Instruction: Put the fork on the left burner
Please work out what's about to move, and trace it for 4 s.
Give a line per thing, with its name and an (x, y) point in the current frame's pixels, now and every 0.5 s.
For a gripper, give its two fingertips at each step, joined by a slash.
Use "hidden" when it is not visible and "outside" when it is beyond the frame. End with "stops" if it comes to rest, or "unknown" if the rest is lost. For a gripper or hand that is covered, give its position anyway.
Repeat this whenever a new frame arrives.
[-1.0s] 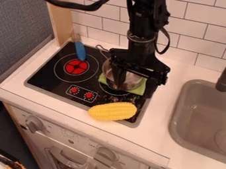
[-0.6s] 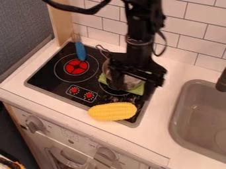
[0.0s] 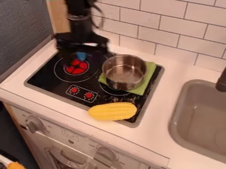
blue-handled fork: (79, 48) (79, 48) (79, 48) (80, 48) (81, 48) (81, 52) (62, 65) (60, 71) (58, 78)
black robot gripper: (67, 66)/(97, 67) (58, 58)/(85, 60) (62, 53)/(87, 53) (68, 53)/(88, 53) (75, 54)/(88, 53) (74, 59)/(88, 58) (53, 71)/(67, 68) (48, 77)/(62, 76) (43, 82)/(57, 84)

